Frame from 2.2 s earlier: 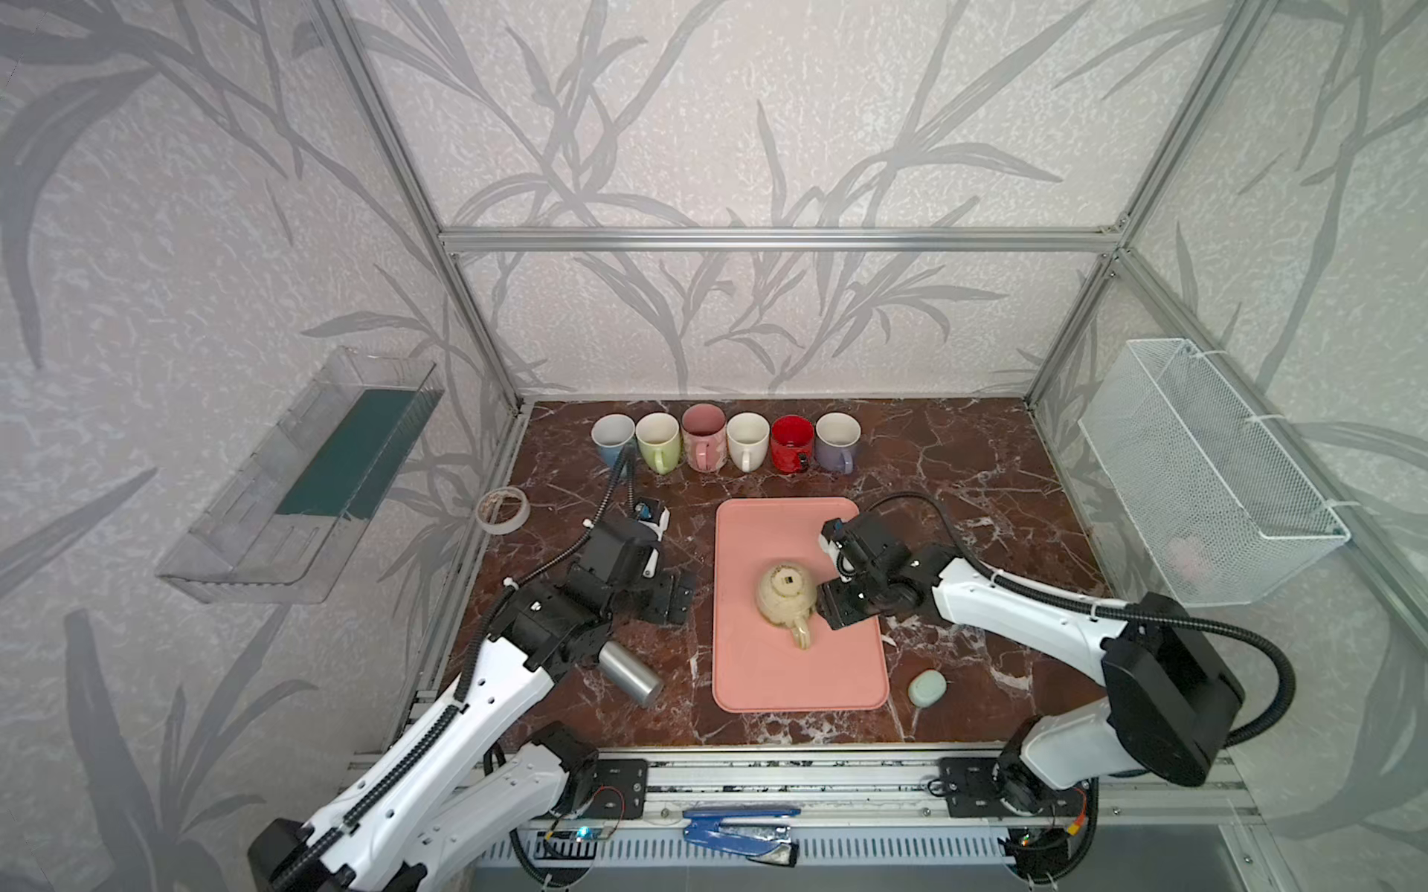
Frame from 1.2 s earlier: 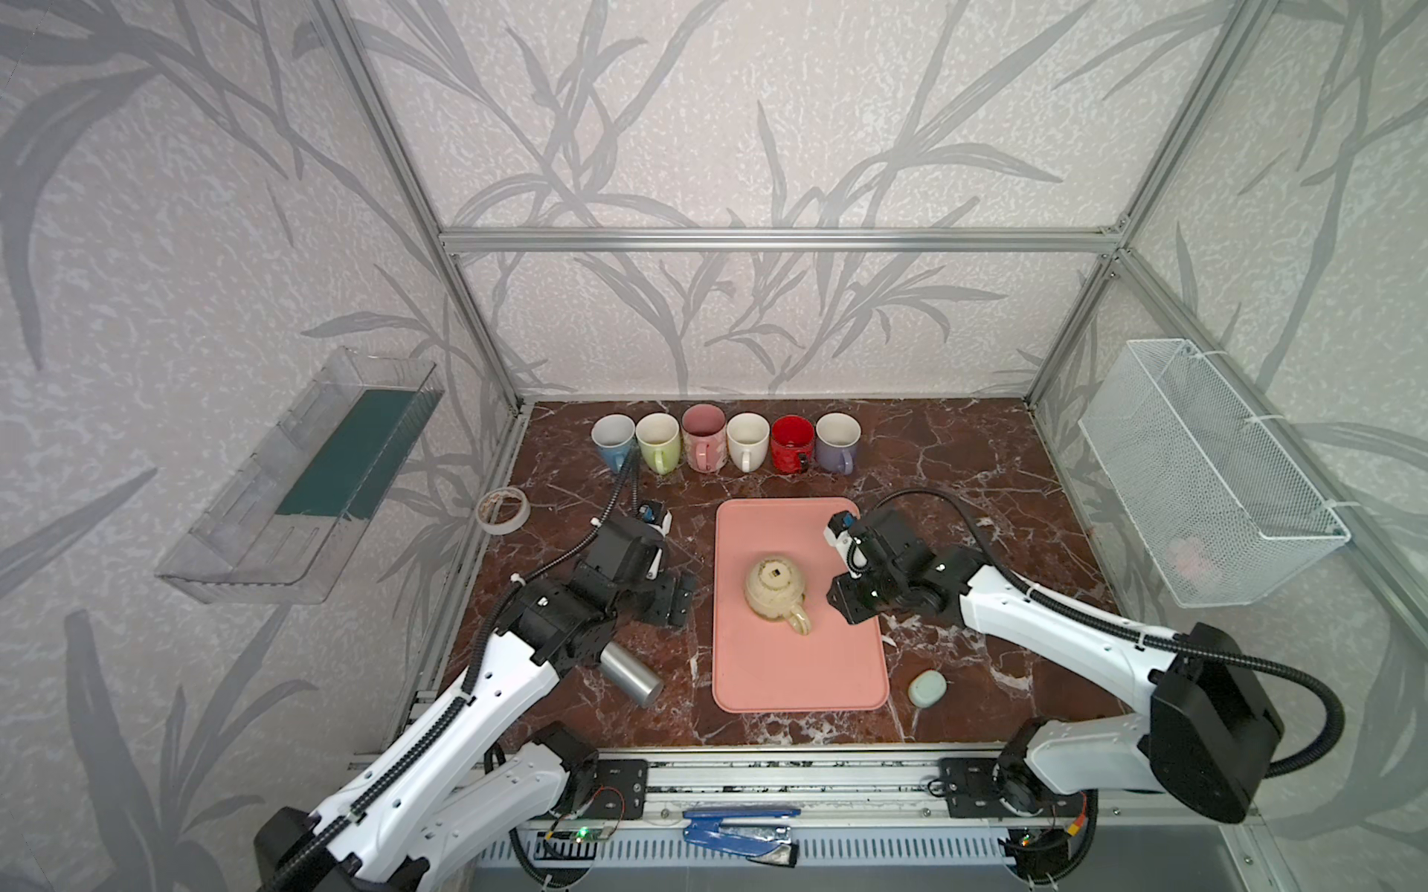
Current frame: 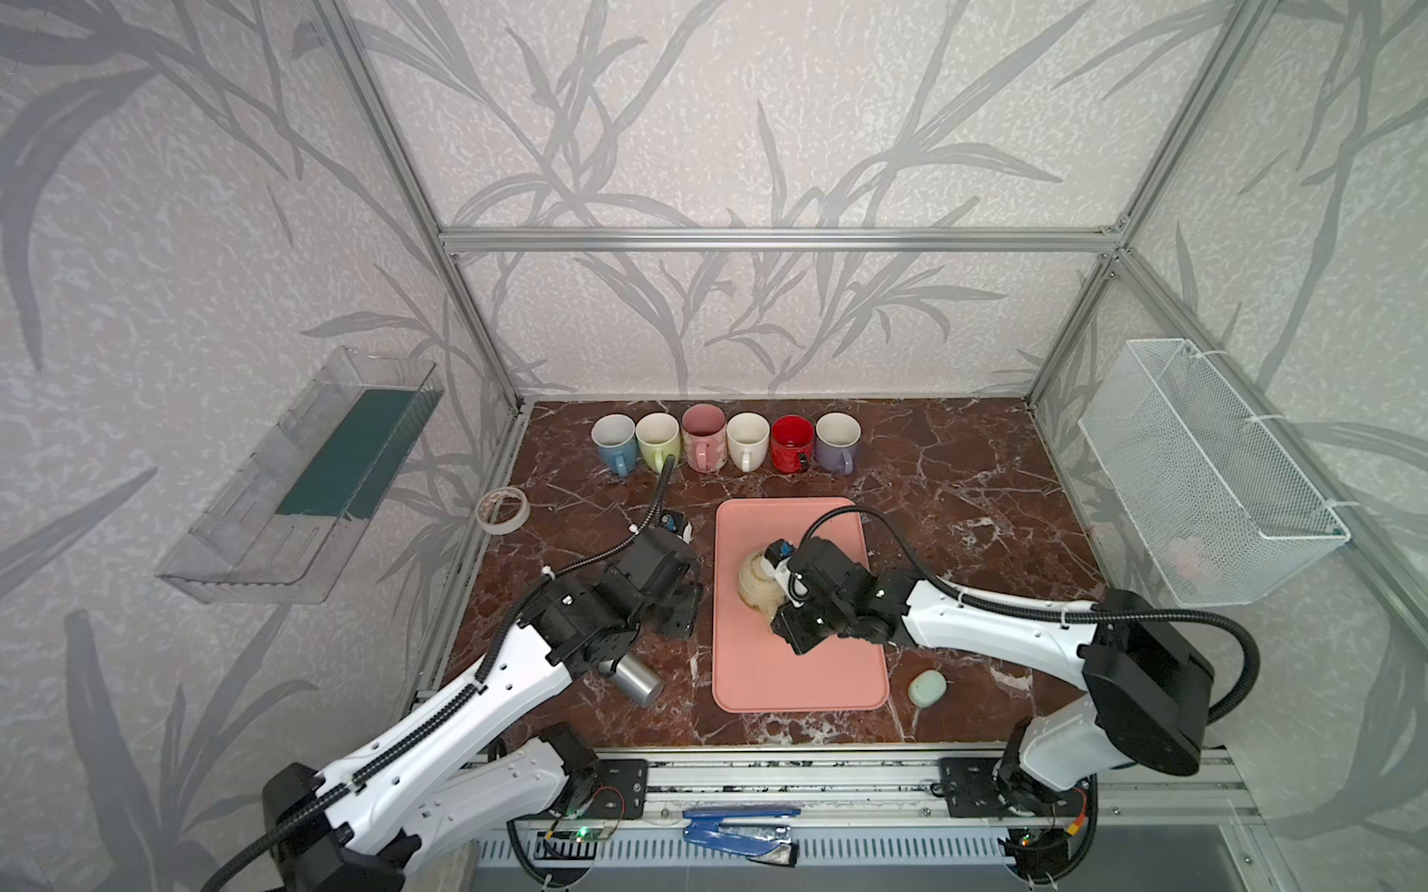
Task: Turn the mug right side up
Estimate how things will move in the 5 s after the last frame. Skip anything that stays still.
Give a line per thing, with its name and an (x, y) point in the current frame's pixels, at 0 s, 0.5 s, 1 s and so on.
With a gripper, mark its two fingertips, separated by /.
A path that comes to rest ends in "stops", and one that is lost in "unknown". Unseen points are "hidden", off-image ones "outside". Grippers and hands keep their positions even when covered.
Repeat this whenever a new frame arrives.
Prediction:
beige mug: (765, 584) (770, 584) hidden hidden hidden hidden hidden hidden (756, 559) (768, 557) (773, 539)
left gripper: (689, 633)/(701, 586) (747, 631)/(761, 595) (777, 631)/(787, 597) (790, 631)/(797, 598) (792, 629)/(799, 596) (792, 626)/(799, 594) (784, 621)/(789, 593) (771, 611)/(771, 589) (763, 601)/(758, 584) (774, 593)/(768, 580) (778, 578)/(777, 566)
right gripper: (792, 649)/(774, 620) (850, 627)/(835, 600) (871, 632)/(853, 604) (873, 633)/(855, 606) (872, 633)/(855, 607) (872, 633)/(855, 607) (871, 633)/(853, 607) (867, 633)/(848, 608) (859, 631)/(839, 608) (835, 622)/(819, 604) (828, 607)/(813, 590)

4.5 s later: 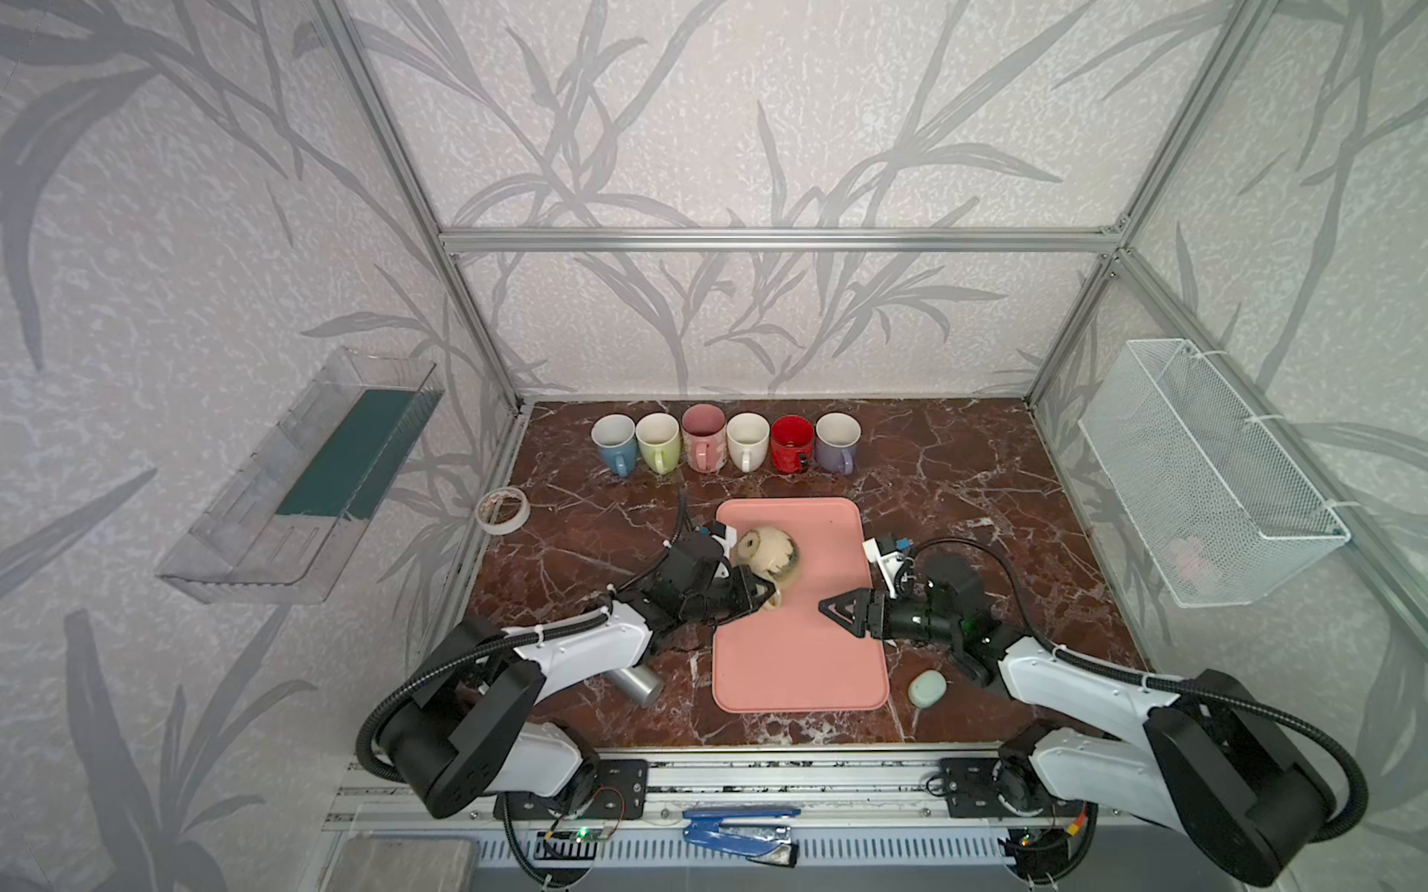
beige mug: (768, 557) (773, 539) (779, 524) (785, 514) (792, 504) (794, 495) (794, 488) (797, 491) (797, 489) (807, 493) (823, 500)
left gripper: (774, 593)/(768, 580) (778, 578)/(777, 566) (782, 565)/(785, 554) (784, 557)/(791, 544) (787, 550)/(797, 535) (790, 542)/(801, 526) stops
right gripper: (835, 622)/(819, 604) (828, 607)/(813, 590) (821, 592)/(809, 576) (817, 578)/(805, 562) (812, 563)/(802, 548) (810, 551)/(803, 535) (812, 537)/(803, 522) (812, 540)/(803, 522) (812, 538)/(803, 522) (821, 539)/(812, 524) (835, 542)/(826, 529)

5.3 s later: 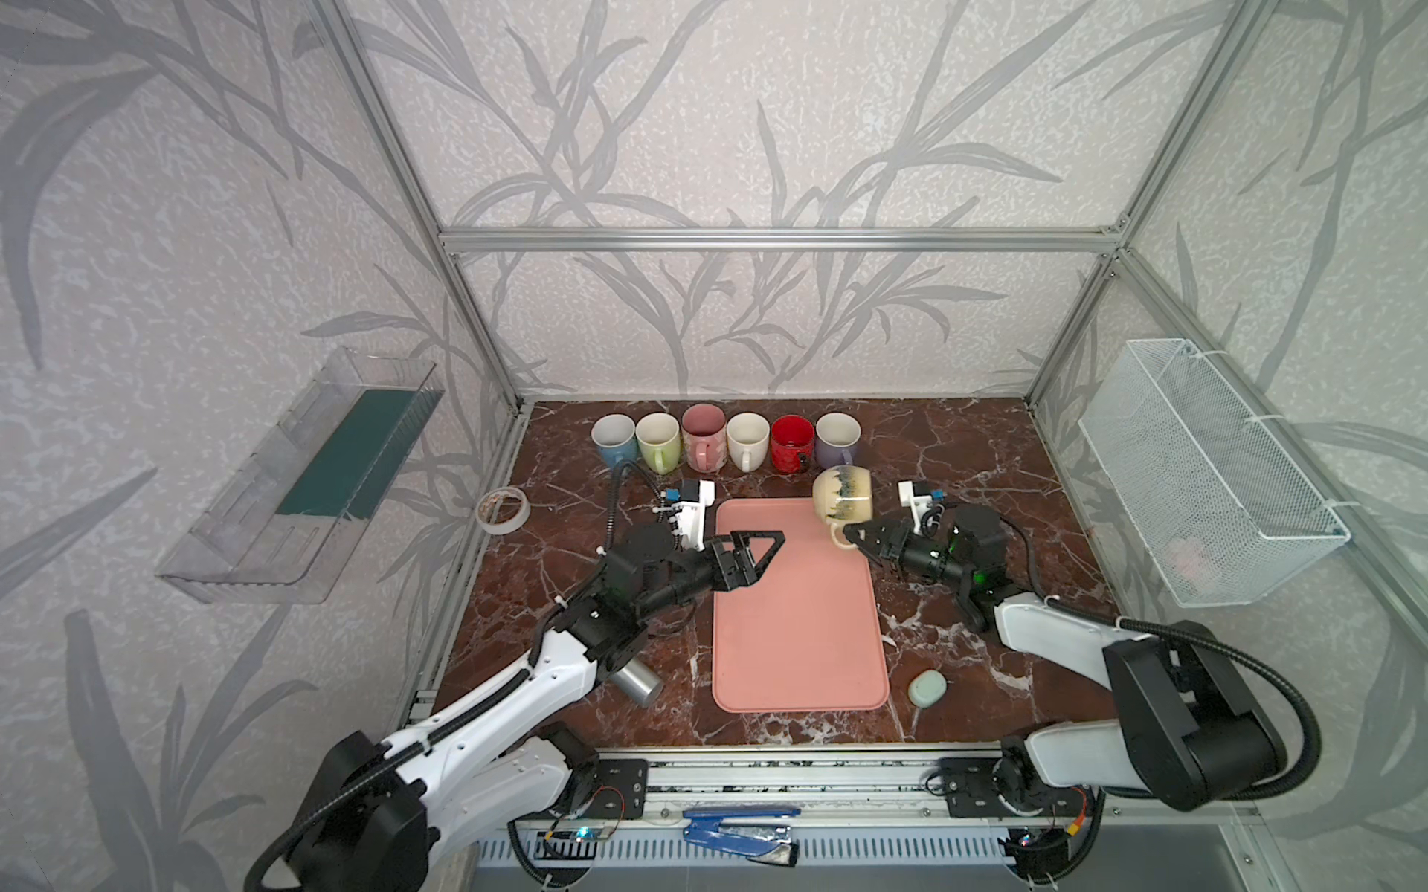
beige mug: (841, 497) (890, 495) (904, 486) (902, 474) (900, 462) (898, 457) (897, 453) (890, 446) stops
left gripper: (765, 566)/(783, 535) (721, 593)/(739, 544) (678, 618)/(687, 564) (672, 625)/(681, 572) stops
right gripper: (852, 540)/(843, 526) (897, 535)/(888, 524) (915, 526)/(906, 515) (911, 509)/(905, 498) (907, 492)/(904, 481) (904, 485)/(901, 474) (901, 479)/(899, 468) (892, 474)/(889, 463) (886, 474)/(882, 463) (889, 476)/(881, 462) (904, 493)/(898, 467)

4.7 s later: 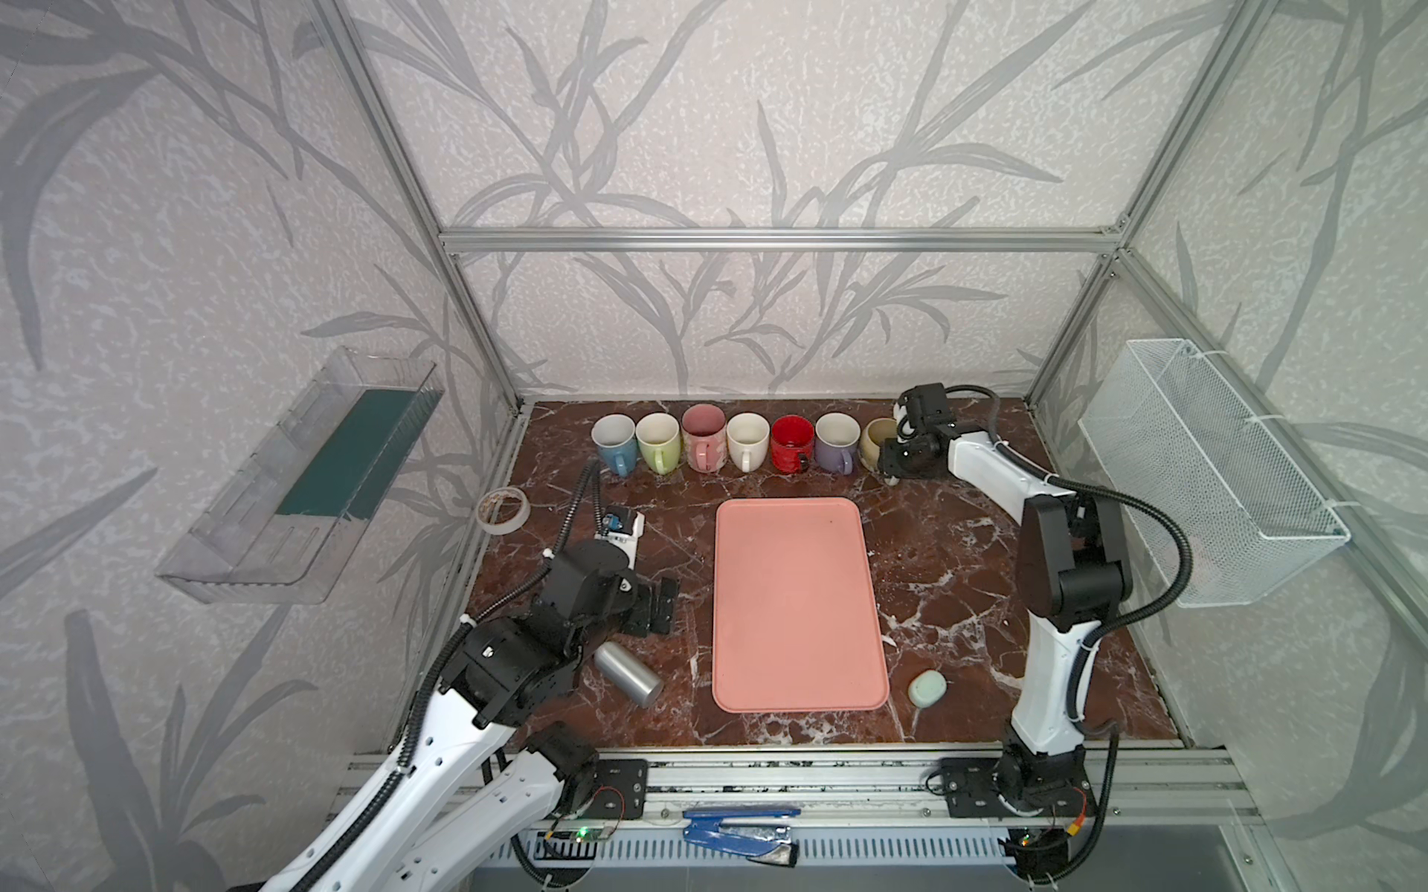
left gripper: (667, 631)/(676, 580) (660, 622)/(669, 574) (650, 600)/(591, 581) (634, 569)/(539, 574) (627, 539)/(539, 548) (627, 528)/(544, 540) (624, 533)/(542, 548) (623, 518)/(540, 533) stops
right gripper: (890, 477)/(881, 462) (913, 503)/(909, 471) (921, 559)/(922, 520) (927, 584)/(932, 546) (925, 579)/(930, 545) (914, 574)/(919, 544) (908, 571)/(913, 542) (923, 543)/(927, 516) (915, 553)/(919, 524) stops

